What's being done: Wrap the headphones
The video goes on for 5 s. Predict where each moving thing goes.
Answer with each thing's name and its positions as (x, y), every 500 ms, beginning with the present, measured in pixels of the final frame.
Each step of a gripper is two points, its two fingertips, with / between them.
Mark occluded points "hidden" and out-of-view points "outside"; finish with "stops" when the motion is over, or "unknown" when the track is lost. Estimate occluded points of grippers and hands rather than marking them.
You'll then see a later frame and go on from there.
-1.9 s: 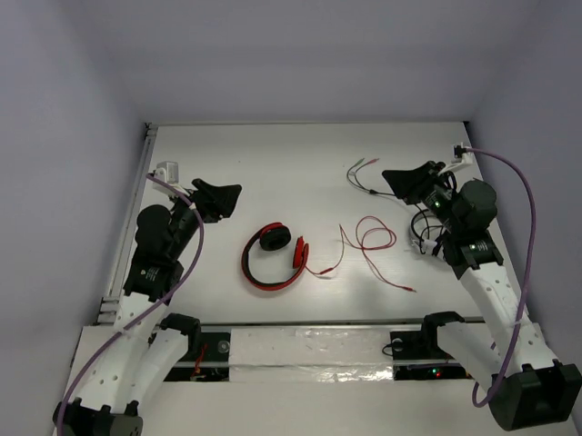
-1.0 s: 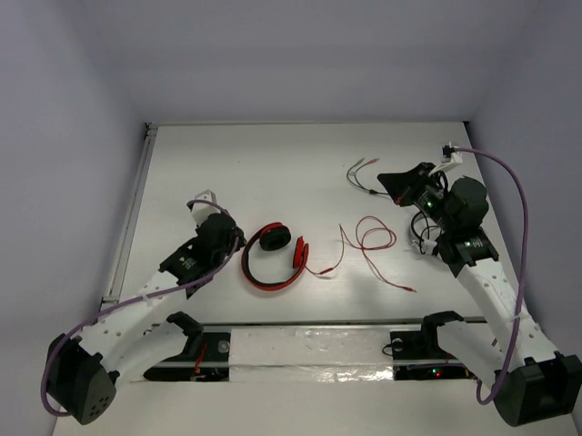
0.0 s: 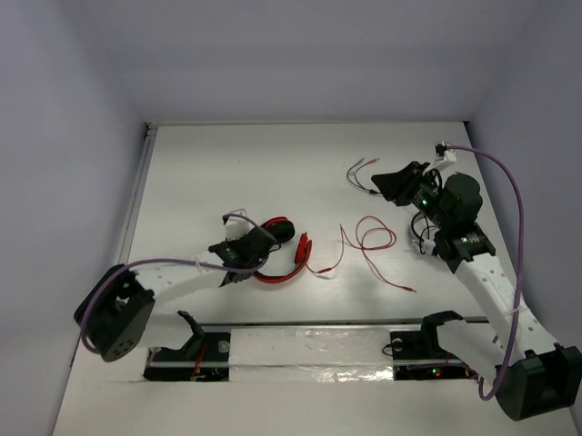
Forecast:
red headphones with cable: (281, 250) (275, 229) (274, 227) (274, 227) (276, 225) (280, 169) (287, 149) (288, 134) (269, 83) (252, 72) (252, 74)
robot's left gripper: (243, 258)/(248, 257) (231, 219)/(253, 214) (231, 243)/(255, 234) (229, 243)/(250, 235) (241, 234)/(245, 233) (238, 166)/(243, 166) (245, 136)/(250, 136) (249, 123)/(253, 123) (222, 68)/(226, 68) (210, 61)/(214, 61) (214, 59)/(217, 58)
robot's right gripper: (372, 176)/(377, 176) (372, 176)/(377, 176) (372, 176)/(377, 176) (371, 177)/(376, 177) (374, 177)/(374, 177) (353, 184)/(355, 183) (321, 208)/(329, 201) (326, 208)/(340, 198) (328, 211)/(342, 203) (321, 220)/(333, 213) (319, 215)/(333, 210)

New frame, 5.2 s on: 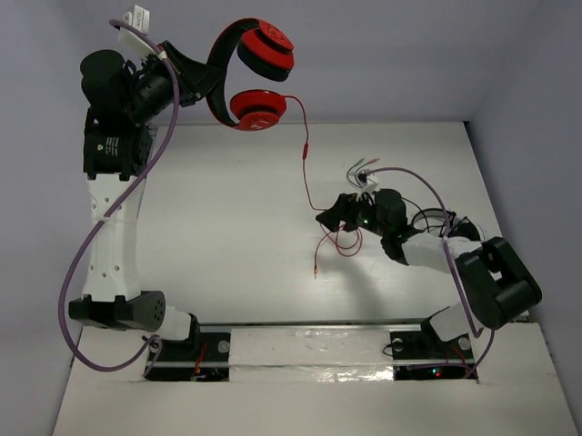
red headphones with cable: (252, 74) (251, 73) (250, 72) (243, 68) (236, 73) (236, 87) (237, 94) (241, 99) (249, 113) (267, 147) (291, 184)
robot's left gripper: (219, 70)/(222, 69) (219, 68)/(222, 66) (220, 74)/(223, 72) (210, 73)/(213, 71) (198, 78)/(202, 76) (200, 87)/(204, 85) (203, 91)/(207, 90) (205, 97)/(208, 95) (221, 114)/(225, 113) (225, 149)/(229, 147) (251, 193)/(255, 192)
robot's right gripper: (316, 217)/(329, 214) (305, 216)/(317, 214) (299, 206)/(299, 206) (311, 209)/(311, 209) (316, 227)/(330, 226) (302, 224)/(317, 216) (292, 212)/(306, 203) (290, 213)/(294, 210) (306, 218)/(306, 218) (313, 254)/(313, 254) (304, 253)/(304, 253)

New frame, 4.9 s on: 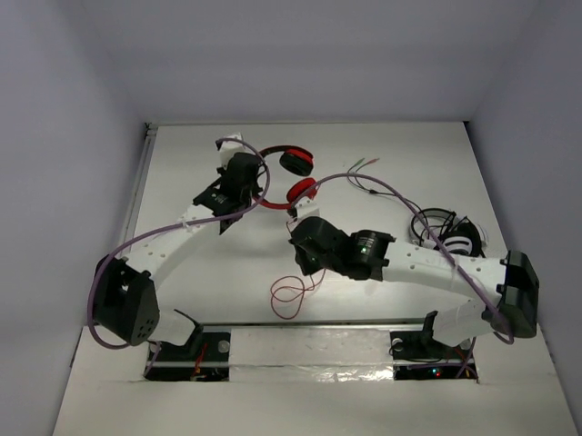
red headphones with cable: (286, 177) (304, 204) (319, 221) (323, 222) (327, 222) (327, 238) (323, 224) (321, 190) (323, 164) (319, 144) (315, 132)
robot's left gripper: (245, 180)/(249, 179) (272, 197)/(276, 197) (293, 209)/(297, 210) (290, 200)/(294, 201) (294, 202)/(298, 203) (301, 212)/(304, 214) (300, 193)/(303, 196) (291, 157)/(295, 158) (287, 133)/(291, 135) (279, 112)/(284, 114) (270, 110)/(275, 111)
robot's right gripper: (298, 258)/(298, 258) (321, 233)/(321, 233) (325, 226)/(325, 226) (349, 224)/(349, 224) (363, 212)/(363, 212) (368, 202)/(368, 202) (357, 206)/(359, 206) (318, 211)/(333, 208) (303, 223)/(317, 218) (296, 231)/(302, 228) (292, 240)/(292, 240)

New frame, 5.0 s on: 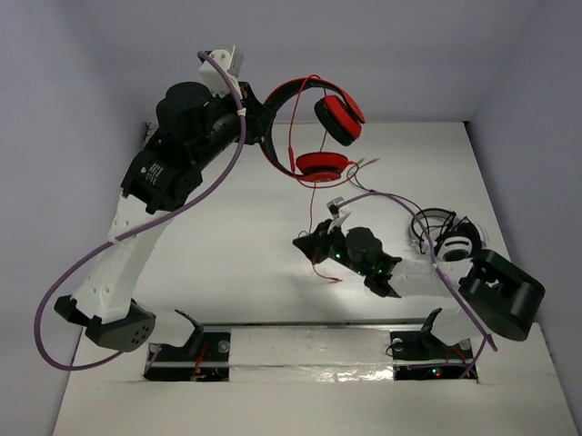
red headphones with cable: (315, 131) (302, 134) (301, 208) (301, 236) (307, 252) (313, 230) (317, 197) (314, 181) (310, 170) (303, 149) (295, 137)
robot's left gripper: (269, 110)/(274, 111) (254, 128)/(259, 128) (260, 198)/(265, 198) (263, 218)/(267, 220) (276, 223)/(280, 226) (282, 200)/(286, 202) (281, 156)/(285, 159) (277, 147)/(282, 148) (268, 151)/(273, 152) (258, 139)/(263, 139) (255, 132)/(260, 132)
robot's right gripper: (292, 241)/(292, 241) (279, 284)/(279, 284) (299, 267)/(299, 267) (336, 235)/(336, 235) (350, 205)/(352, 205) (338, 205)/(346, 203) (305, 232)/(312, 229) (300, 261)/(300, 261) (287, 285)/(287, 285) (301, 272)/(301, 272) (306, 266)/(306, 266)

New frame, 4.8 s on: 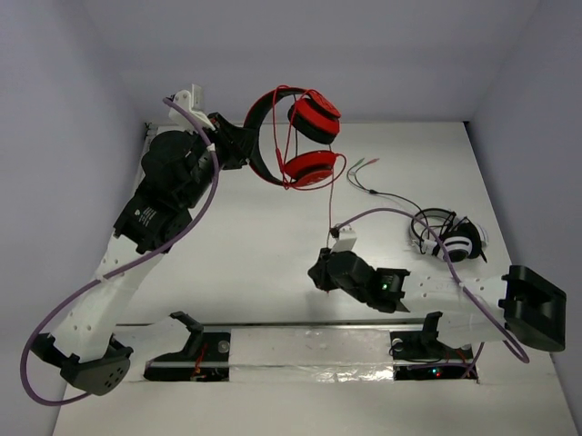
red headphones with cable: (297, 137) (293, 137) (294, 154) (306, 200) (322, 238) (333, 245) (333, 241) (331, 249) (331, 264) (332, 277) (332, 281)
robot's left gripper: (252, 130)/(257, 130) (250, 131)/(255, 130) (248, 154)/(252, 153) (267, 201)/(272, 201) (288, 224)/(292, 225) (299, 231)/(303, 232) (302, 226)/(306, 226) (302, 234)/(306, 235) (307, 247)/(311, 249) (306, 252)/(310, 253) (309, 257)/(313, 259)
robot's right gripper: (309, 270)/(311, 270) (304, 266)/(304, 266) (283, 298)/(283, 298) (289, 286)/(289, 286) (309, 258)/(309, 258) (286, 272)/(286, 272) (273, 291)/(273, 291) (276, 273)/(276, 273) (311, 233)/(311, 233) (343, 234)/(343, 234) (343, 234)/(343, 234)

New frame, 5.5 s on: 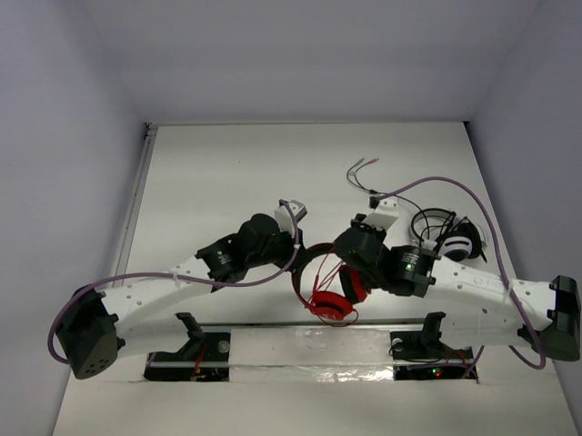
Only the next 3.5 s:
red headphones with cable: (331, 282) (330, 266) (328, 250) (322, 230) (310, 208) stops
robot's left gripper: (308, 255)/(312, 257) (300, 246)/(304, 247) (287, 237)/(291, 238) (280, 214)/(284, 215) (275, 202)/(279, 202) (267, 200)/(287, 199) (230, 169)/(264, 160) unknown
robot's right gripper: (349, 229)/(350, 229) (345, 225)/(364, 227) (356, 213)/(356, 213) (379, 211)/(379, 211) (373, 218)/(380, 218) (367, 218)/(383, 218) (385, 208)/(409, 210) unknown

